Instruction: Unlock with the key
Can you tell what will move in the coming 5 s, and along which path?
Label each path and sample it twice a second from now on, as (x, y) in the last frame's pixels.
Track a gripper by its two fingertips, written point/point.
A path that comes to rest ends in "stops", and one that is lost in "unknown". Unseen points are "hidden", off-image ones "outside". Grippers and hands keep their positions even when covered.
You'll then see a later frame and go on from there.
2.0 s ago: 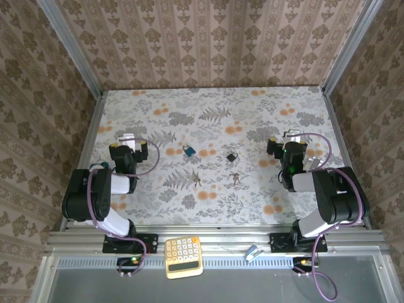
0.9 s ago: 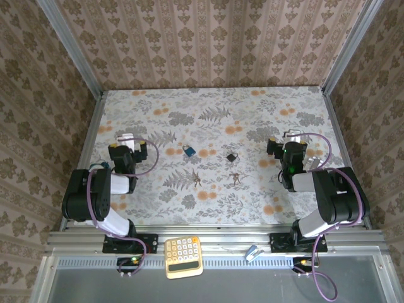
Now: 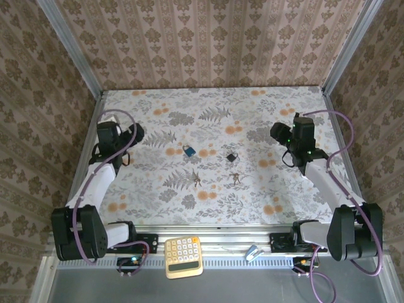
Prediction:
bunch of small keys: (197, 181) (197, 181) (197, 181) (197, 181) hidden hidden hidden (210, 153) hidden (209, 145) (209, 143)
robot's left gripper: (122, 138)/(138, 128) (150, 165)/(161, 158) (156, 181)/(166, 173) (156, 183)/(166, 175) (156, 186)/(166, 178) (158, 185)/(167, 176) (174, 162)/(182, 157) (190, 148)/(197, 147) (203, 144)/(208, 147) (206, 145)/(209, 147) (206, 147)/(209, 148)
robot's right gripper: (276, 127)/(287, 133) (229, 150)/(237, 151) (199, 167)/(206, 166) (194, 178)/(201, 175) (196, 179)/(198, 178) (200, 176)/(200, 176) (204, 156)/(204, 156) (210, 147)/(211, 146) (205, 147)/(206, 147) (207, 145)/(208, 145) (208, 141)/(208, 141)

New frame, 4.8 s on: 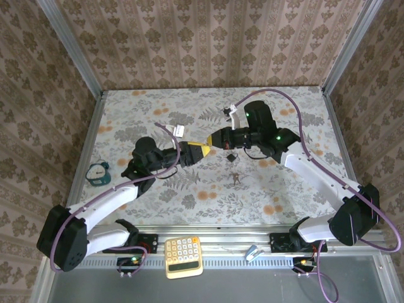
bunch of small keys: (208, 143) (209, 143) (207, 143) (207, 143) (208, 144) (208, 145) (208, 145) (207, 148) (208, 154) stops
robot's left gripper: (206, 146)/(209, 149) (206, 148)/(209, 149) (207, 147)/(211, 150) (205, 146)/(209, 150) (206, 149)/(209, 151) (207, 150)/(208, 151) (204, 150)/(205, 150) (201, 151)/(201, 151) (203, 157)/(204, 157) (204, 155)/(205, 155) (203, 153)/(203, 153)
robot's right gripper: (208, 141)/(208, 141) (209, 139)/(210, 139) (208, 138)/(208, 138) (208, 138)/(208, 138) (208, 138)/(208, 138) (208, 138)/(208, 138) (210, 138)/(210, 138) (213, 140)/(217, 141) (212, 145)/(216, 146) (209, 149)/(213, 149) (210, 151)/(210, 151)

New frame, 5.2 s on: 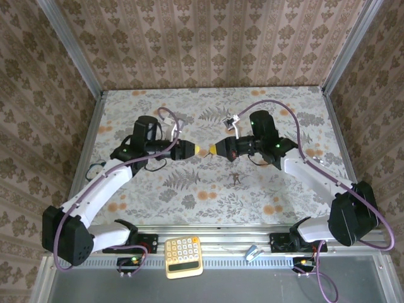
bunch of small keys: (208, 154) (215, 151) (217, 140) (214, 139) (212, 138) (210, 138) (207, 142) (196, 142) (196, 142) (200, 138) (202, 140)
robot's left gripper: (196, 148)/(199, 149) (191, 150)/(196, 146) (203, 144)/(206, 136) (209, 138)/(211, 131) (213, 137)/(215, 130) (213, 134)/(213, 132) (208, 135)/(208, 134) (194, 129)/(194, 129) (196, 131)/(196, 131) (200, 125)/(200, 125) (200, 125)/(201, 125)
robot's right gripper: (211, 150)/(211, 150) (218, 148)/(219, 148) (218, 139)/(218, 139) (216, 138)/(217, 138) (214, 139)/(215, 138) (211, 140)/(212, 140) (208, 147)/(213, 142) (223, 135)/(234, 131) (211, 133)/(214, 134) (205, 133)/(205, 134) (201, 135)/(202, 135)

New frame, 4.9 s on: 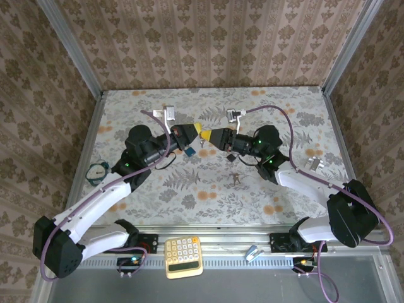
bunch of small keys: (202, 140) (201, 142) (202, 142) (202, 141) (202, 141) (205, 141) (217, 142) (225, 152) (229, 156) stops
robot's left gripper: (200, 125)/(201, 125) (200, 124)/(201, 124) (200, 125)/(201, 125) (200, 124)/(200, 124) (199, 124)/(200, 124) (199, 127)/(199, 127) (184, 131)/(194, 127) (183, 150)/(194, 143) (184, 155)/(197, 147) (183, 156)/(194, 150) (184, 155)/(193, 151)
robot's right gripper: (202, 134)/(202, 135) (199, 137)/(199, 137) (201, 134)/(201, 135) (201, 134)/(201, 135) (201, 135)/(201, 135) (203, 136)/(203, 136) (216, 140)/(217, 140) (230, 149)/(230, 149) (231, 156)/(232, 156) stops

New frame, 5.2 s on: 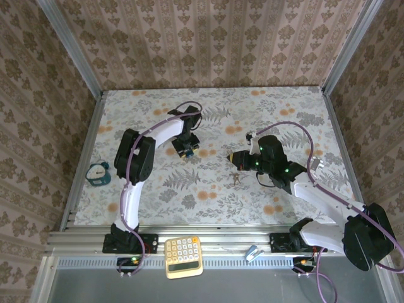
bunch of small keys: (229, 157) (225, 161) (222, 165) (215, 162) (208, 167) (203, 164) (197, 162) (195, 160) stops
robot's left gripper: (185, 155)/(192, 151) (186, 155)/(192, 152) (183, 152)/(189, 148) (180, 147)/(186, 144) (180, 152)/(186, 149) (180, 150)/(186, 146) (182, 149)/(188, 145) (185, 149)/(190, 145) (187, 150)/(192, 146) stops
robot's right gripper: (232, 157)/(232, 157) (231, 157)/(231, 157) (223, 163)/(224, 163) (217, 162)/(218, 162) (209, 166)/(210, 166) (205, 161)/(205, 161) (199, 163)/(199, 163) (196, 161)/(196, 161) (195, 160)/(195, 160) stops

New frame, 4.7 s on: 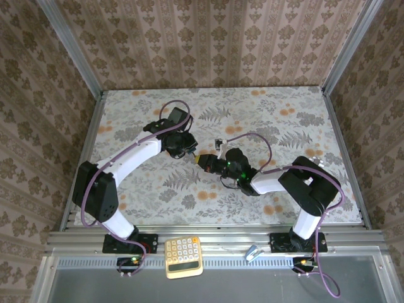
robot's left gripper: (188, 150)/(193, 146) (189, 149)/(194, 145) (189, 149)/(194, 145) (190, 148)/(195, 143) (190, 148)/(196, 143) (191, 149)/(196, 145) (190, 152)/(196, 147) (190, 151)/(195, 147) (187, 150)/(193, 145) (183, 150)/(189, 145) (179, 147)/(185, 143)

